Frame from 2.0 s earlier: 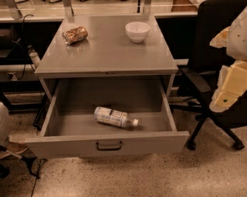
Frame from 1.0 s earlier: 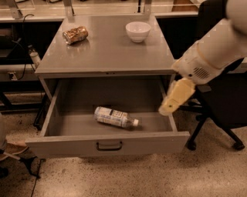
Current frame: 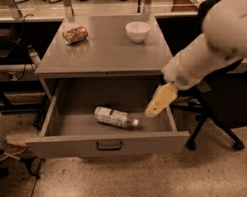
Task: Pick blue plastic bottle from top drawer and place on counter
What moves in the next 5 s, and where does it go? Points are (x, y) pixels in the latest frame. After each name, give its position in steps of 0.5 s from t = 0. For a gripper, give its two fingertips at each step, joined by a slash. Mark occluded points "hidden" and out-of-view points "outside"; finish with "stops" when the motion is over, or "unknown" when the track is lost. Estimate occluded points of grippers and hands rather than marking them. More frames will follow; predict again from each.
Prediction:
clear plastic bottle with blue label: (115, 117) (115, 117) (115, 117) (115, 117) (115, 117) (115, 118) (113, 121) (113, 122) (115, 114) (121, 104) (127, 90)
robot gripper with yellow fingers: (149, 114)/(162, 72) (126, 126)/(140, 88) (110, 128)/(123, 95) (101, 126)/(115, 94) (98, 126)/(111, 96) (99, 127)/(109, 102) (102, 125)/(108, 114) (102, 125)/(108, 115) (105, 117)/(111, 107) (111, 107)/(117, 97) (118, 94)/(123, 83)

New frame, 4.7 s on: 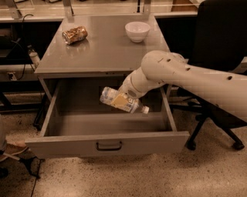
clear plastic bottle with blue label: (123, 100) (130, 85) (137, 69) (139, 60) (137, 50) (134, 47) (135, 47) (137, 46) (137, 44) (136, 42) (136, 42)
robot gripper with yellow fingers: (113, 104)/(119, 94) (120, 88)/(125, 78) (127, 73)/(132, 62) (129, 65)/(134, 53) (127, 56)/(132, 43) (125, 51)/(129, 40) (125, 50)/(130, 39) (128, 49)/(132, 38) (127, 49)/(133, 34) (125, 52)/(134, 28) (127, 53)/(138, 25)

